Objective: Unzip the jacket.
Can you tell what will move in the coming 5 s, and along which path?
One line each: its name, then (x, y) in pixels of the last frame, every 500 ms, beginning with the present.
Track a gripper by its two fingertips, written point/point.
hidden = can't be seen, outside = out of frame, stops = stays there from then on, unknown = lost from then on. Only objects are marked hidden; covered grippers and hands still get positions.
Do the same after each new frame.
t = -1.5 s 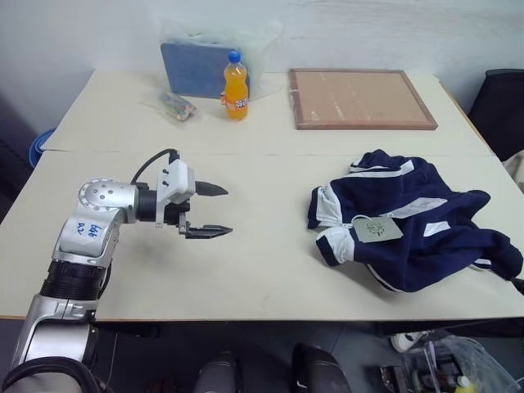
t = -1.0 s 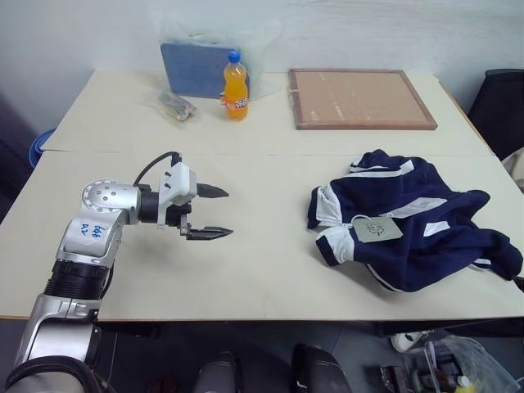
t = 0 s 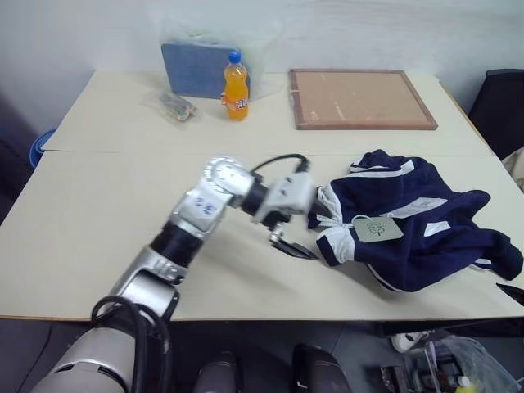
navy jacket with white trim: (409, 221) (406, 220) (403, 219) (383, 223) (331, 243) (330, 246) (326, 244) (326, 244) (309, 253) (306, 260) (305, 260)
white paper zipper tag: (416, 207) (413, 207) (411, 206) (388, 209) (332, 221) (332, 221) (329, 221) (330, 222) (313, 240) (311, 250) (310, 249)
left gripper: (332, 225)/(319, 259) (338, 230)/(329, 253) (344, 235)/(339, 247) (321, 235)/(318, 240) (256, 234)/(253, 239) (261, 225)/(245, 253) (264, 221)/(246, 254) (258, 230)/(251, 243) (233, 237)/(230, 242) (229, 251)/(226, 256) (225, 241)/(208, 278)
right gripper: (496, 283)/(514, 323) (484, 269)/(495, 295) (472, 254)/(476, 267) (441, 262)/(441, 268) (369, 314)/(369, 320) (369, 292)/(372, 333) (406, 256)/(406, 292) (388, 264)/(388, 277) (390, 318)/(391, 325) (380, 315)/(380, 322) (375, 267)/(384, 323)

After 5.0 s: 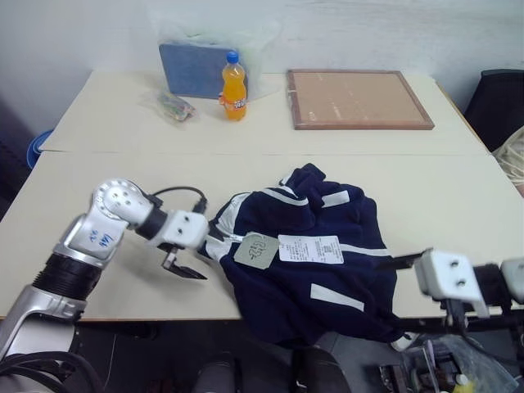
navy jacket with white trim: (305, 260) (299, 258) (293, 256) (295, 254) (297, 251) (298, 249) (298, 249) (305, 248) stops
white paper zipper tag: (310, 249) (305, 247) (299, 246) (304, 241) (310, 235) (314, 231) (314, 231) (321, 231) (321, 231) (323, 228) (326, 221)
left gripper: (225, 241)/(208, 278) (244, 223)/(228, 250) (262, 205)/(247, 222) (247, 197)/(240, 210) (235, 189)/(231, 197) (228, 184)/(227, 192) (215, 180)/(225, 201) (246, 194)/(238, 229) (255, 203)/(248, 233) (259, 208)/(253, 236) (264, 210)/(260, 236)
right gripper: (375, 267)/(384, 323) (361, 233)/(365, 265) (347, 199)/(346, 207) (358, 195)/(357, 202) (370, 194)/(369, 200) (380, 192)/(373, 203) (346, 153)/(346, 189) (323, 202)/(316, 235) (299, 224)/(299, 253) (308, 217)/(301, 244) (305, 218)/(303, 228)

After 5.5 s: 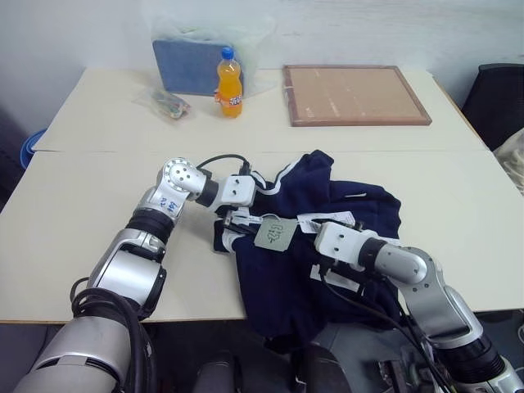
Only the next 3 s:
white paper zipper tag: (326, 222) (326, 221) (326, 220) (341, 205) (398, 204) hidden (458, 219)
right gripper: (312, 220)/(302, 239) (309, 213)/(302, 228) (300, 214)/(299, 219) (337, 201)/(336, 205) (398, 201)/(395, 205) outside (456, 221)/(456, 227)

